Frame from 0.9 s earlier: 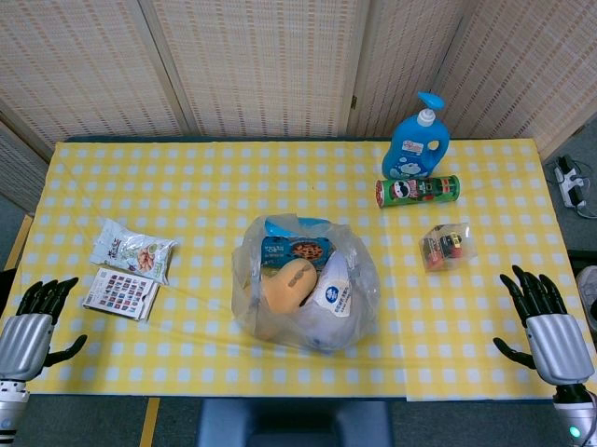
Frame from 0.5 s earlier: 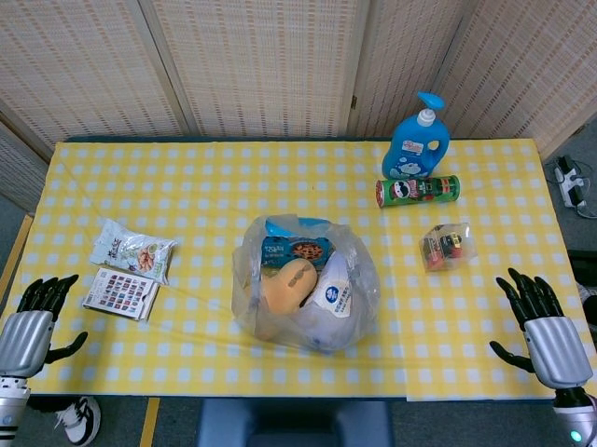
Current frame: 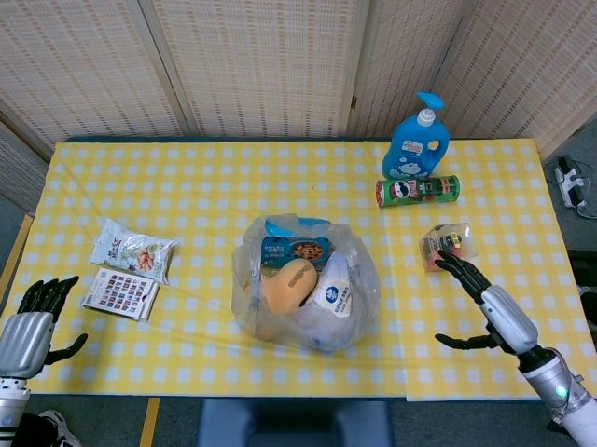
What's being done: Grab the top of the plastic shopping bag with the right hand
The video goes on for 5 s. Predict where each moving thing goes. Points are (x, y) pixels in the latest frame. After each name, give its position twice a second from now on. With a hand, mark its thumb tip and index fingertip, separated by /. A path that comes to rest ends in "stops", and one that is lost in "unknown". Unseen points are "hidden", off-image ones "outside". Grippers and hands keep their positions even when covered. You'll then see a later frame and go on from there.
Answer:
translucent plastic shopping bag with groceries: (305, 283) (304, 284) (304, 284) (304, 285) (304, 285) (304, 286) (302, 286) (298, 285) (293, 282) (293, 280) (298, 275)
left robot hand: (87, 334)/(78, 277) (80, 335)/(71, 278) (73, 337)/(61, 278) (63, 340)/(49, 281) (59, 341)/(44, 282) (57, 341)/(41, 282) (56, 342)/(40, 282) (56, 342)/(40, 282) (55, 343)/(39, 283) stops
right robot hand: (436, 336)/(436, 262) (381, 341)/(360, 266) (331, 346)/(296, 273) (300, 338)/(266, 268) (284, 340)/(248, 270) (272, 348)/(230, 273) (263, 351)/(216, 272) (253, 344)/(206, 265) (252, 323)/(202, 244) (260, 294)/(228, 263) (275, 241)/(259, 249)

